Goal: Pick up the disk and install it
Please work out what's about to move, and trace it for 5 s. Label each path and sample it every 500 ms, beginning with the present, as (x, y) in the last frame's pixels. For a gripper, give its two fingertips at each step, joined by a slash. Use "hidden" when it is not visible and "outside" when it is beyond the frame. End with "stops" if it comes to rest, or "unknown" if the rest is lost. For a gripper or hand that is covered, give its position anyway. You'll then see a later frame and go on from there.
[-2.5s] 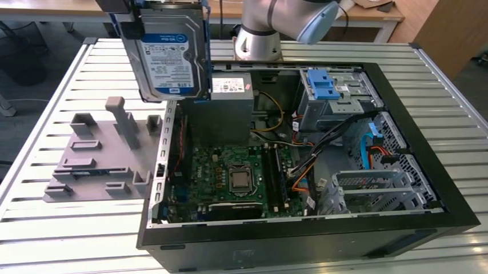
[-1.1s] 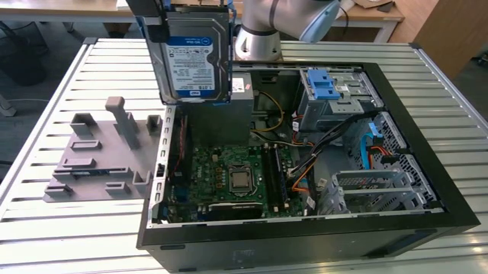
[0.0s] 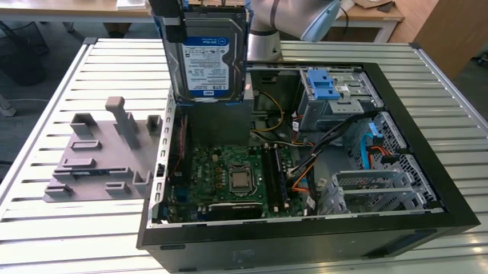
hard drive in blue caddy: (206, 56) (213, 56) (222, 56) (231, 56) (239, 57) (248, 57) (256, 57) (264, 58) (267, 58) stops
gripper: (181, 30)/(179, 41) (188, 30)/(187, 41) (195, 30)/(194, 41) (205, 31)/(205, 42) (215, 31)/(215, 42) (225, 32)/(225, 43) (233, 32)/(234, 43) (241, 33)/(242, 44) (245, 34)/(246, 46) stops

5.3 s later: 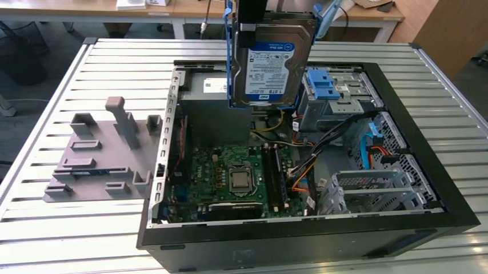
hard drive in blue caddy: (269, 60) (270, 64) (271, 68) (272, 72) (273, 75) (277, 79) (282, 82) (288, 84) (291, 88) (293, 92) (295, 97)
gripper: (245, 35)/(246, 46) (245, 36)/(246, 47) (246, 41)/(247, 53) (247, 50)/(248, 63) (247, 50)/(248, 63) (250, 54)/(252, 67) (257, 56)/(259, 70) (262, 58)/(265, 72) (264, 61)/(266, 75) (265, 65)/(268, 80) (267, 69)/(270, 85)

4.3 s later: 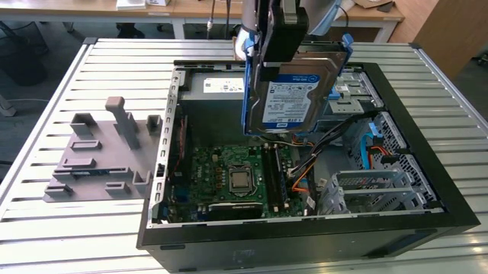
hard drive in blue caddy: (292, 91) (294, 95) (297, 98) (300, 101) (309, 102) (314, 104) (318, 107) (321, 111) (328, 115) (335, 117) (341, 120)
gripper: (265, 64)/(267, 78) (266, 68)/(269, 83) (268, 72)/(271, 87) (272, 74)/(275, 90) (281, 74)/(284, 90) (287, 75)/(291, 91) (290, 80)/(294, 96) (293, 84)/(297, 101) (299, 88)/(304, 105) (308, 89)/(313, 107) (314, 93)/(319, 110)

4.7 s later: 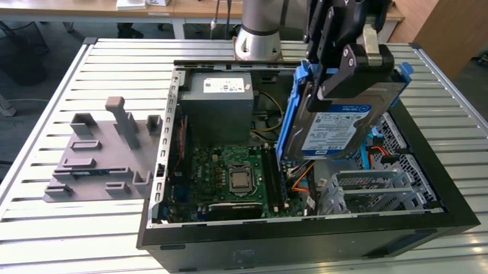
hard drive in blue caddy: (338, 117) (343, 122) (349, 127) (355, 130) (361, 132) (367, 135) (372, 137) (378, 138) (383, 139) (387, 140) (392, 142)
gripper: (310, 90)/(316, 108) (317, 95)/(322, 113) (319, 98)/(325, 116) (320, 101)/(326, 119) (327, 105)/(334, 124) (337, 108)/(344, 127) (348, 109)/(356, 128) (357, 111)/(365, 130) (357, 111)/(365, 130) (360, 112)/(368, 131) (364, 114)/(373, 133)

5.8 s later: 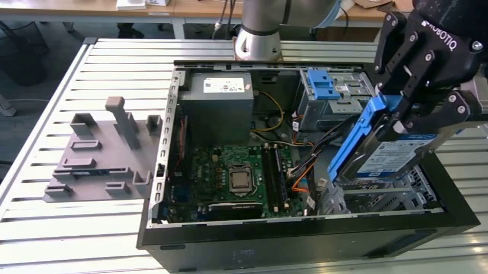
hard drive in blue caddy: (399, 145) (404, 146) (408, 146) (408, 146) (409, 147) (409, 148) (409, 150) (407, 152) (406, 154) (404, 155) (402, 157)
gripper: (375, 117)/(384, 136) (381, 118)/(390, 137) (386, 119)/(395, 138) (386, 119)/(396, 138) (386, 120)/(396, 138) (388, 121)/(398, 140) (388, 123)/(398, 142) (387, 125)/(396, 144) (386, 127)/(395, 145) (385, 129)/(394, 147) (383, 131)/(392, 150)

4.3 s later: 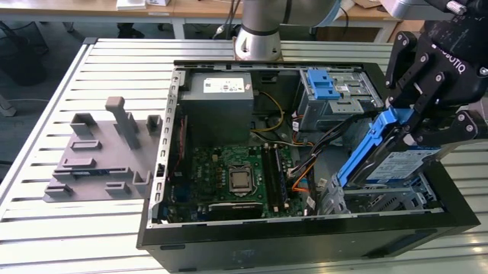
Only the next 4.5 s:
hard drive in blue caddy: (405, 155) (403, 156) (401, 159) (399, 161) (398, 162) (397, 163) (397, 163) (397, 164) (395, 166) (393, 167)
gripper: (385, 128)/(394, 147) (384, 130)/(393, 149) (382, 132)/(391, 151) (380, 135)/(389, 154) (379, 138)/(387, 156) (378, 138)/(387, 156) (378, 138)/(387, 156) (378, 139)/(386, 157) (376, 142)/(384, 160) (374, 144)/(382, 162)

